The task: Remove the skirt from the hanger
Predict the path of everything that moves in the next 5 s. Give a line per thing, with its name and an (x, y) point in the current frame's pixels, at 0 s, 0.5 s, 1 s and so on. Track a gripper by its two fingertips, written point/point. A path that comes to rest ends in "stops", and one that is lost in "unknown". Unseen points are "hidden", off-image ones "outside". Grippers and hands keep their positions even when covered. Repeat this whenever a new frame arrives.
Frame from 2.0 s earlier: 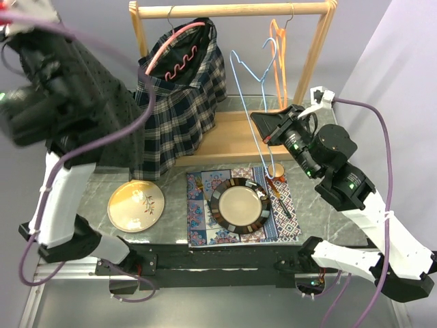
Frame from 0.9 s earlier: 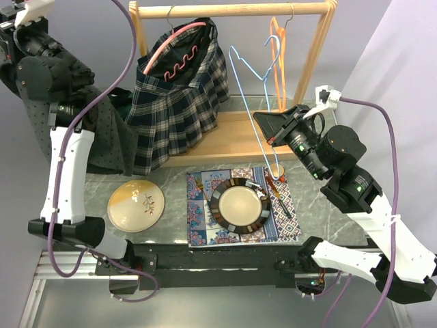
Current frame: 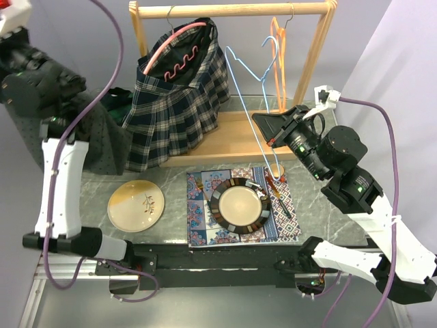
grey dotted skirt: (63, 113) (36, 116) (73, 103) (117, 119) (118, 125) (115, 126) stops
blue wire hanger: (256, 98) (258, 96) (258, 94) (258, 93) (259, 92) (262, 86) (255, 67) (253, 51) (252, 55) (248, 58) (248, 58)
navy plaid skirt: (176, 100) (180, 102) (181, 104) (180, 105) (180, 105) (180, 105) (180, 105) (180, 105) (187, 106) (193, 108) (193, 108)
robot's left gripper: outside outside (23, 27)/(23, 27) (83, 90)/(83, 90) (103, 137)/(110, 131) (72, 96)/(92, 79) (109, 117)/(126, 106) (117, 94)/(139, 92) (152, 99)/(174, 106) (152, 82)/(177, 89) (145, 86)/(171, 88)
robot's right gripper: (255, 113)/(255, 113) (257, 112)/(257, 112) (257, 111)/(257, 111) (256, 110)/(256, 110) (256, 109)/(256, 109) (258, 100)/(258, 100) (245, 69)/(245, 69) (248, 52)/(248, 52) (246, 59)/(251, 61) (247, 65)/(263, 70) (244, 67)/(262, 70)

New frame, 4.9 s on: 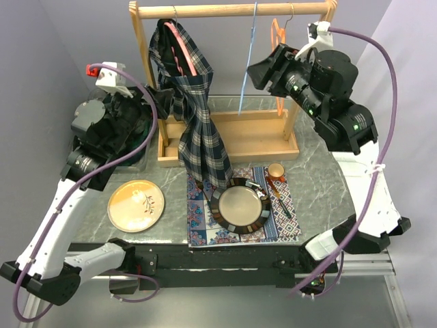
navy plaid skirt: (193, 108) (193, 108) (193, 108) (192, 106) (188, 94) (178, 91) (180, 97) (174, 108) (175, 118) (178, 125) (182, 126)
pink hanger: (180, 49) (180, 49) (180, 49) (180, 48) (182, 42) (183, 37) (177, 42) (174, 57) (173, 72) (175, 80) (177, 83)
robot's left gripper: (146, 86)/(172, 88) (155, 46)/(178, 43) (168, 51)/(186, 46) (179, 50)/(194, 45) (191, 53)/(192, 52) (193, 44)/(194, 44) (185, 51)/(186, 50) (181, 60)/(182, 59) (179, 81)/(180, 80) (180, 89)/(181, 89) (176, 93)/(183, 94)
robot's right gripper: (247, 67)/(265, 71) (225, 100)/(243, 99) (238, 98)/(255, 96) (240, 100)/(257, 98) (243, 98)/(259, 96) (244, 95)/(260, 93) (245, 89)/(261, 90) (224, 74)/(234, 77) (193, 65)/(199, 72) (174, 70)/(179, 77) (163, 74)/(163, 74)

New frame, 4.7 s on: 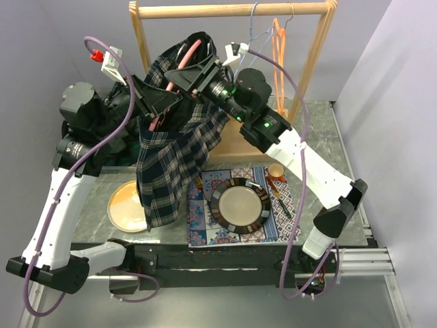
navy plaid skirt: (178, 128) (186, 123) (188, 119) (181, 117) (183, 121) (172, 124) (158, 123) (135, 124) (111, 122) (92, 115) (77, 112)
pink hanger: (175, 85) (180, 82) (181, 79) (177, 76) (179, 75) (176, 80) (177, 91) (196, 129) (202, 155) (201, 162) (205, 151)
robot's left gripper: (180, 94)/(181, 94) (158, 97)/(176, 106) (148, 157)/(166, 175) (150, 151)/(160, 157) (154, 154)/(154, 154) (126, 145)/(126, 145) (103, 147)/(103, 147) (73, 129)/(73, 129) (40, 68)/(40, 68) (39, 48)/(39, 48) (6, 26)/(6, 26)
robot's right gripper: (166, 74)/(168, 78) (166, 75)/(166, 75) (169, 66)/(169, 66) (164, 62)/(164, 62) (180, 46)/(180, 46) (177, 53)/(177, 53) (181, 53)/(181, 54) (197, 95)/(197, 95) (199, 159)/(198, 159) (206, 173)/(206, 173) (205, 162)/(205, 162)

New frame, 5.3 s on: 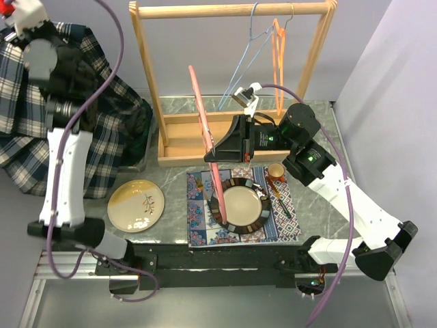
navy plaid skirt: (68, 113) (82, 108) (111, 128) (112, 130) (116, 126) stops
pink hanger: (208, 143) (207, 145) (205, 149) (205, 148) (205, 147) (205, 143) (206, 139) (206, 136) (205, 129) (202, 123) (195, 102)
robot's left gripper: (15, 23)/(15, 23) (41, 26)/(41, 26) (96, 104)/(96, 104) (117, 124)/(117, 124) (94, 102)/(107, 84) (81, 126)/(90, 110) (107, 146)/(118, 131) (79, 105)/(92, 85) (116, 137)/(125, 124) (97, 120)/(111, 103) (134, 118)/(154, 115)
robot's right gripper: (204, 157)/(204, 157) (201, 157)/(201, 156) (199, 159)/(199, 159) (198, 157)/(198, 157) (197, 156)/(198, 156) (198, 154)/(198, 154) (196, 147)/(196, 147) (195, 140)/(196, 140) (193, 133)/(193, 133) (190, 125)/(190, 125) (182, 89)/(182, 90)

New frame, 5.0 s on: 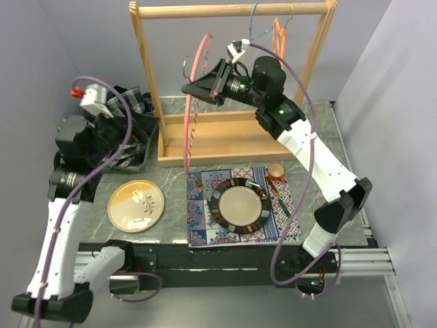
blue wire hanger: (248, 57) (248, 57) (242, 52) (237, 47) (242, 50) (242, 56) (247, 57) (247, 59) (247, 59) (247, 58) (242, 58)
pink hanger: (195, 100) (199, 97) (192, 89) (185, 81) (187, 66) (190, 61) (188, 64) (187, 64) (189, 63) (191, 63) (195, 63)
robot's left gripper: (138, 118)/(158, 116) (167, 132)/(184, 141) (192, 131)/(194, 132) (179, 121)/(181, 121) (183, 91)/(186, 91) (187, 82)/(189, 82) (169, 91)/(195, 91) (91, 94)/(109, 81) (133, 95)/(133, 95) (138, 116)/(138, 116) (106, 97)/(124, 83)
robot's right gripper: (183, 88)/(183, 88) (189, 78)/(189, 79) (193, 81)/(193, 81) (193, 72)/(199, 90) (228, 103)/(230, 110) (238, 116)/(240, 120) (242, 125)/(246, 127) (244, 133)/(252, 134) (256, 137)/(265, 137) (244, 132)/(256, 135) (255, 135)/(274, 142)

